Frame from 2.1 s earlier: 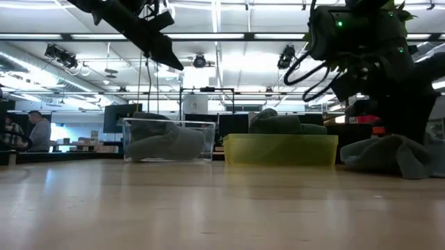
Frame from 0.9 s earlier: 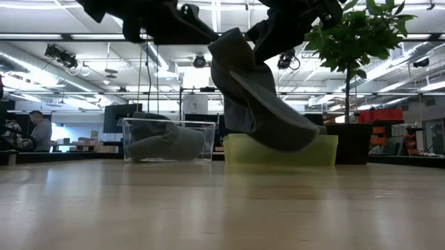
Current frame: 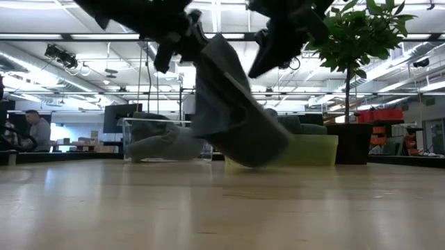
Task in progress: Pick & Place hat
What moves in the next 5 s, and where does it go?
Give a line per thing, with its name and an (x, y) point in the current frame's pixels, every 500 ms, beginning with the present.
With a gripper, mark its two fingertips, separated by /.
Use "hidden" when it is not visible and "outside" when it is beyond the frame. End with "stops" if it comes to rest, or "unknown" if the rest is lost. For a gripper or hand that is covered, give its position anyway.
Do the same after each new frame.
gray cap: (234, 108) (203, 82) (196, 89) (189, 96) (184, 108) (178, 115) (176, 117) (178, 118) (175, 127) stops
robot's left gripper: (224, 60)/(224, 61) (186, 5)/(186, 5) (186, 65)/(186, 65) (185, 74)/(185, 74) (192, 47)/(192, 48) (175, 89)/(175, 90) (170, 66)/(170, 66) (185, 71)/(185, 71) (166, 110)/(164, 111) (169, 107)/(167, 109) (161, 94)/(160, 98)
robot's right gripper: (251, 73)/(248, 73) (280, 92)/(274, 93) (276, 90)/(271, 91) (276, 90)/(271, 91) (276, 91)/(271, 91) (276, 90)/(271, 91) (276, 90)/(271, 91) (272, 88)/(267, 88) (274, 87)/(268, 88) (274, 87)/(268, 88) (270, 85)/(265, 86)

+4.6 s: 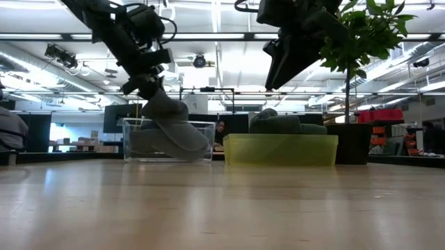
gray cap: (175, 126) (175, 128) (174, 129) (174, 131) (169, 133) stops
robot's left gripper: (169, 106)/(166, 109) (160, 87)/(159, 91) (176, 40)/(179, 42) (178, 115)/(178, 115) (164, 142)/(164, 142) (164, 63)/(164, 63) (135, 53)/(135, 53) (132, 56)/(132, 56) (130, 57)/(130, 57) (132, 64)/(132, 64) (130, 85)/(130, 85)
robot's right gripper: (274, 87)/(268, 88) (270, 85)/(265, 86) (266, 82)/(260, 83) (261, 79)/(256, 80) (261, 79)/(256, 80) (266, 78)/(261, 79) (303, 28)/(296, 34) (318, 42)/(312, 50) (345, 34)/(337, 42) (346, 51)/(339, 59) (336, 87)/(336, 92)

